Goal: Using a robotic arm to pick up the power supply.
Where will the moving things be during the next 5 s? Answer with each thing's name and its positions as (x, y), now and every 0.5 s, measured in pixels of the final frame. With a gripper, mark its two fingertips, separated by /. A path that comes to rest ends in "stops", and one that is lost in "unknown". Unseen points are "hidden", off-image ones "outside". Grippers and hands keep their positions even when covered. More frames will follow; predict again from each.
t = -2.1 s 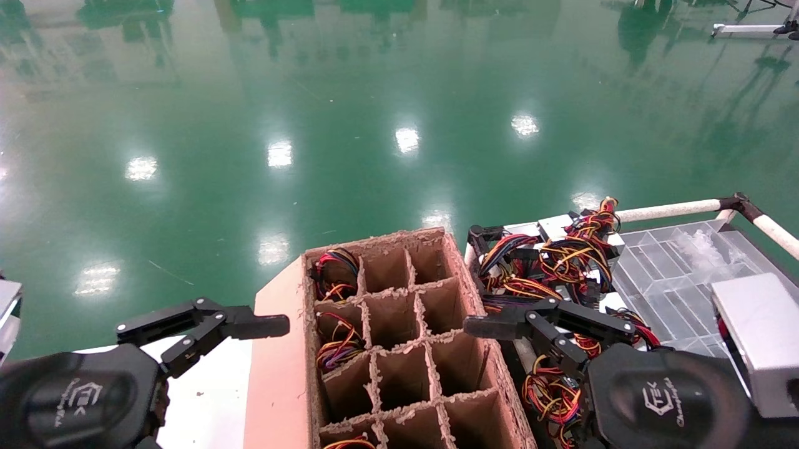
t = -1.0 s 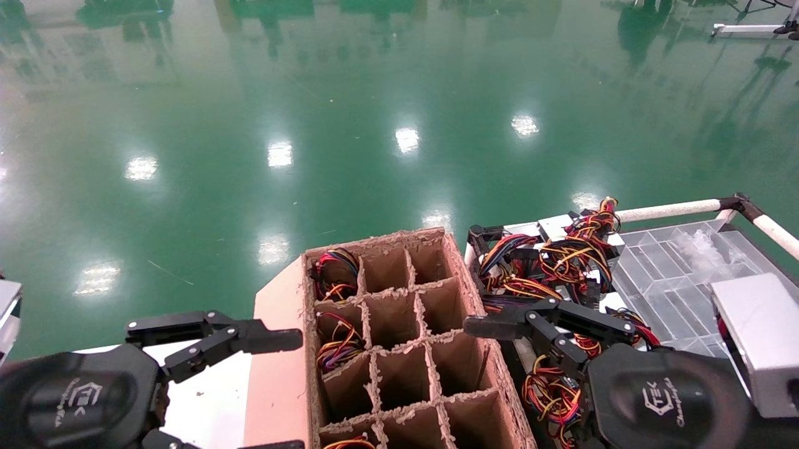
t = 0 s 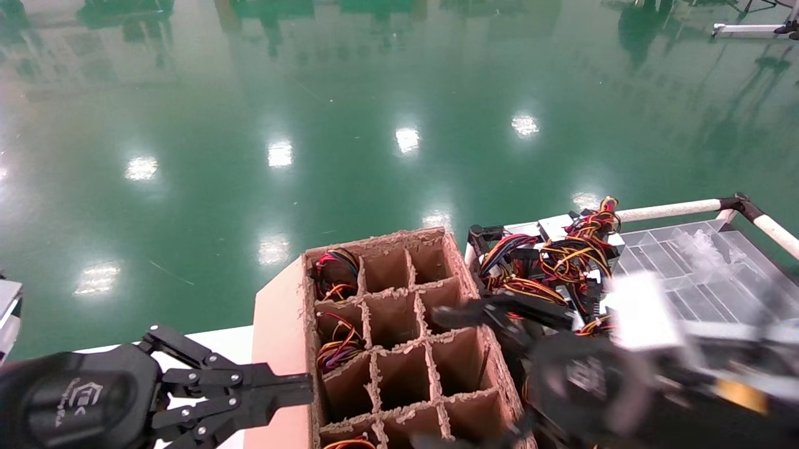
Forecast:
grey power supply with coloured cables: (338, 282) (338, 282) (338, 282) (338, 282) (338, 282) (338, 282) (338, 283) (338, 283) (336, 274) (332, 232) (450, 199)
robot's left gripper: (310, 394)/(310, 378) (310, 392)/(310, 380) (306, 413)/(308, 362) outside/(297, 337) outside/(288, 326) stops
robot's right gripper: (433, 416)/(446, 323) (343, 332)/(365, 273) (323, 306)/(344, 258) (333, 290)/(351, 252) (334, 273)/(346, 252) (334, 270)/(345, 253) (340, 271)/(349, 256) (341, 276)/(345, 271) (340, 237)/(342, 235) (334, 159)/(336, 157) (407, 71)/(409, 69)

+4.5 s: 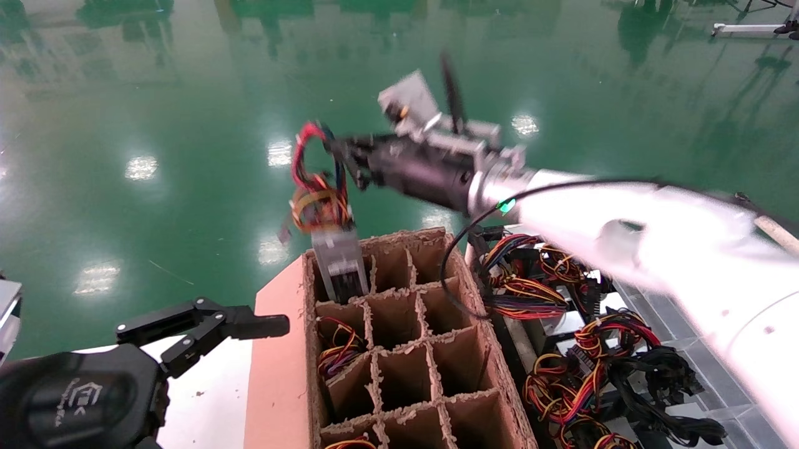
grey power supply with coloured cables: (332, 232) (450, 199) (567, 167) (637, 164) (635, 208) (633, 251) (630, 264) (632, 266) (631, 264) (633, 262) (639, 259)
robot's right gripper: (334, 159)/(336, 157) (407, 71)/(409, 69) (579, 25)/(581, 23) (710, 62)/(713, 59) (696, 138)/(699, 136) (658, 175)/(660, 174) (660, 195)/(662, 193) (672, 199)/(674, 199) (672, 193)/(674, 193) (690, 202)/(691, 203) (689, 199)/(690, 200)

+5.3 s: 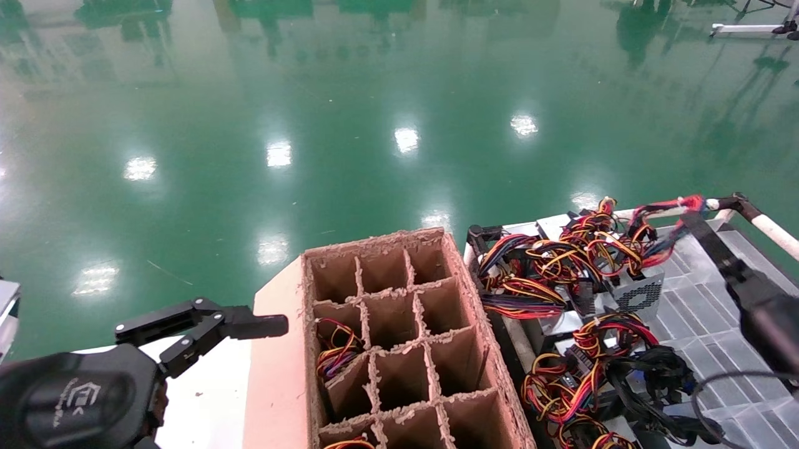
grey power supply with coloured cables: (634, 274) (640, 272) (649, 268) (641, 271) (632, 276) (624, 276) (620, 272) (619, 271) (621, 269) (634, 266) (630, 269)
robot's right gripper: (695, 216)/(696, 217) (707, 229)/(709, 230) (689, 226)/(691, 225) (663, 236)/(665, 234) (628, 228)/(630, 225) (613, 236)/(614, 233) (598, 233)/(598, 231) (589, 225)/(588, 223) (609, 219)/(609, 217) (646, 208)/(646, 205) (643, 210)/(643, 208)

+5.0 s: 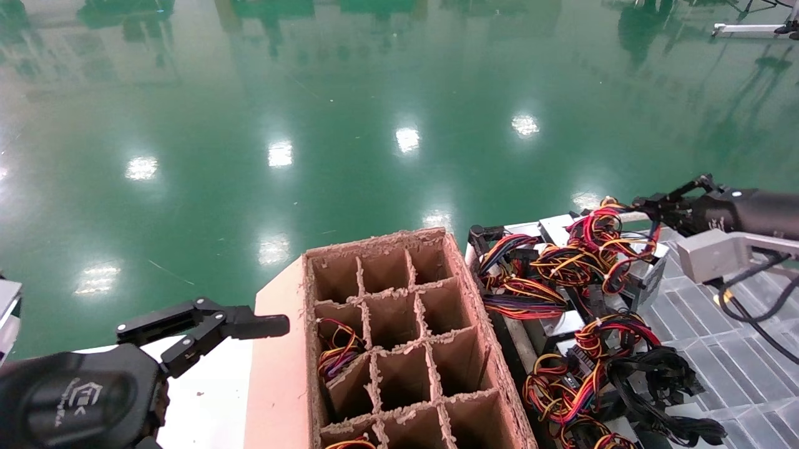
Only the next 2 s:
grey power supply with coloured cables: (630, 269) (625, 282) (629, 287) (633, 292) (637, 297)
robot's right gripper: (643, 210)/(643, 208) (656, 244)/(656, 242) (703, 264)/(703, 262) (721, 285)/(721, 282) (738, 304)/(737, 301)

